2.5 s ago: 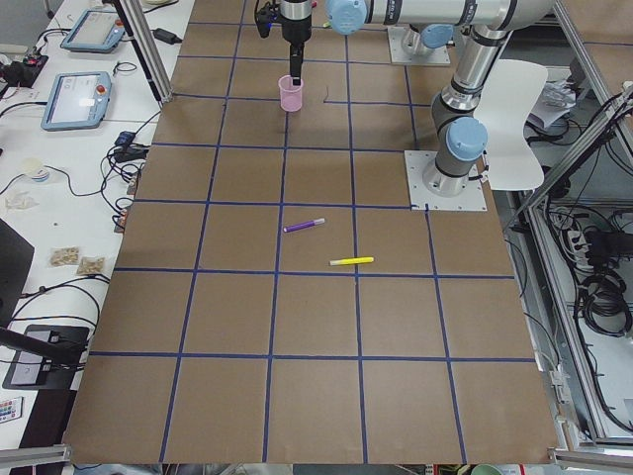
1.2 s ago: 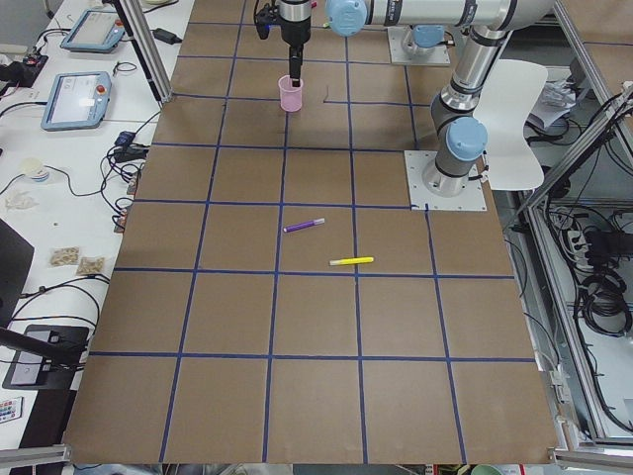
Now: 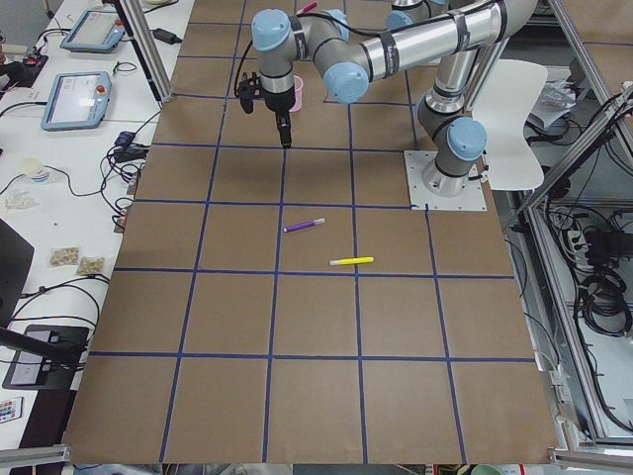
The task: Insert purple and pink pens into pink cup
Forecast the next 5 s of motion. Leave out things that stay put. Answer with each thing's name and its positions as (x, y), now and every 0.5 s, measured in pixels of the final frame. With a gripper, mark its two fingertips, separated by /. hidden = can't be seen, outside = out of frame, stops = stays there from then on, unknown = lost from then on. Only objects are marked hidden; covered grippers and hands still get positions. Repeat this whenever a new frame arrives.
purple pen: (304, 225) (304, 225) (304, 225) (304, 225) (304, 225) (304, 225) (304, 225) (303, 224) (295, 216) (288, 208) (282, 195)
pink pen: (307, 8) (307, 8) (307, 8) (307, 8) (307, 8) (303, 8) (292, 6) (282, 7) (284, 28) (286, 45) (289, 50)
left gripper: (286, 148)/(286, 140) (285, 192)/(284, 183) (285, 214)/(283, 205) (286, 223)/(283, 214) (287, 233)/(284, 223) (288, 236)/(284, 227) (287, 234)/(284, 228) (286, 232)/(284, 228) (278, 223)/(276, 220) (270, 214)/(269, 210) (263, 200)/(263, 196)
right gripper: outside outside outside outside (306, 5)/(314, 7) (306, 5)/(314, 7) outside outside outside (285, 36)/(291, 36) (288, 40)/(294, 41)

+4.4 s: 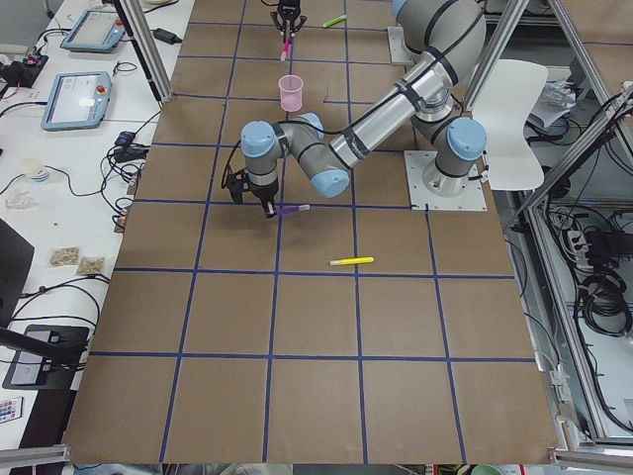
purple pen: (289, 210) (283, 197) (277, 185) (271, 173) (271, 172) (271, 172) (270, 171) (262, 140) (259, 111) (268, 94) (278, 77)
pink pen: (286, 45) (288, 49) (291, 54) (294, 58) (293, 67) (293, 75) hidden hidden hidden hidden (291, 88)
left gripper: (271, 217)/(270, 213) (264, 203)/(264, 199) (258, 189)/(258, 185) (251, 175)/(251, 171) (251, 174)/(251, 170) (251, 174)/(251, 170) (250, 173)/(250, 169) (243, 140)/(244, 136) (240, 109)/(242, 105) (251, 92)/(253, 88) (262, 75)/(264, 71)
right gripper: (285, 36)/(291, 36) (287, 40)/(293, 40) (290, 43)/(296, 44) (293, 47)/(299, 48) (292, 56)/(298, 57) (291, 64)/(298, 65) (284, 62)/(301, 64) (286, 34)/(303, 37) (288, 12)/(305, 16) outside outside

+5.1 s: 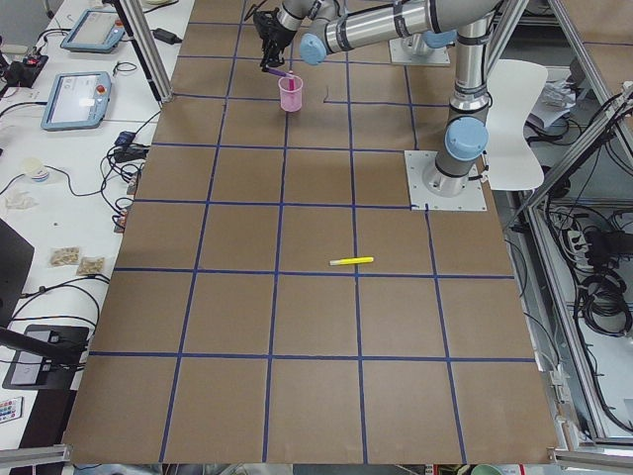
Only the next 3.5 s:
purple pen: (280, 73) (283, 78) (286, 83) (289, 90) stops
left gripper: (264, 71)/(266, 67) (268, 75)/(270, 71) (271, 79)/(273, 75) (275, 82)/(270, 71) (273, 84)/(268, 73) (268, 86)/(266, 76) (267, 89)/(268, 81) (281, 97)/(282, 89)

